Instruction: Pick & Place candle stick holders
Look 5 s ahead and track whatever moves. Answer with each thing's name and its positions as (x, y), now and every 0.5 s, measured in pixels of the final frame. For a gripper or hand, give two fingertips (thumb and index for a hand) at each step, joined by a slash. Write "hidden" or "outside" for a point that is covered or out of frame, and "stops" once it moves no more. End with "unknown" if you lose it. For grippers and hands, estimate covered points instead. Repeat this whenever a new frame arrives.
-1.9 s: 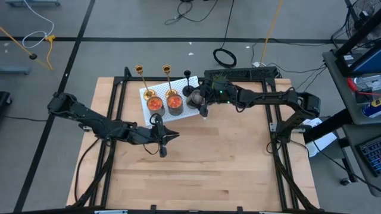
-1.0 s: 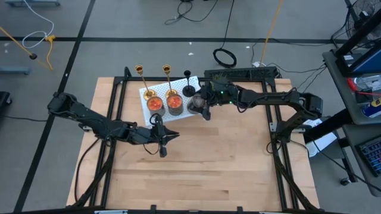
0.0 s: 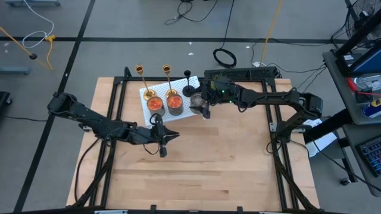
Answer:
clear glass candle holder: (198, 103) (198, 103) (198, 103) (198, 103) (198, 103) (197, 102) (197, 102) (195, 102) (191, 100) stops
robot's left gripper: (179, 133)/(179, 135) (179, 133)/(179, 135) (179, 133)/(179, 135) (179, 133)/(179, 135) (179, 133)/(179, 135) (179, 133)/(179, 135) (179, 133)/(180, 134) (180, 131)/(180, 133) (180, 131)/(180, 132) (167, 122)/(168, 124) (158, 131)/(158, 133)
robot's right gripper: (189, 106)/(190, 92) (190, 101)/(192, 86) (207, 110)/(207, 100) (208, 109)/(208, 108) (205, 108)/(205, 108) (204, 103)/(204, 103) (207, 107)/(207, 107) (202, 106)/(202, 106) (203, 105)/(203, 105) (218, 112)/(218, 112) (229, 114)/(229, 114)

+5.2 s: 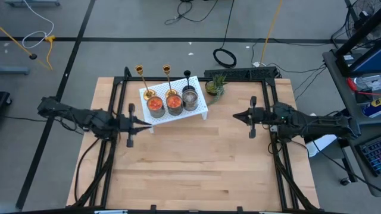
human hand: outside (48, 142)/(49, 147) (45, 121)/(42, 127) (74, 37)/(73, 42) outside outside outside outside outside outside outside
robot's left gripper: (153, 125)/(153, 127) (145, 126)/(144, 128) (146, 129)/(146, 131) stops
robot's right gripper: (234, 114)/(234, 114) (238, 117)/(238, 117) (240, 118)/(240, 118) (240, 120)/(240, 120) (238, 122)/(238, 122) stops

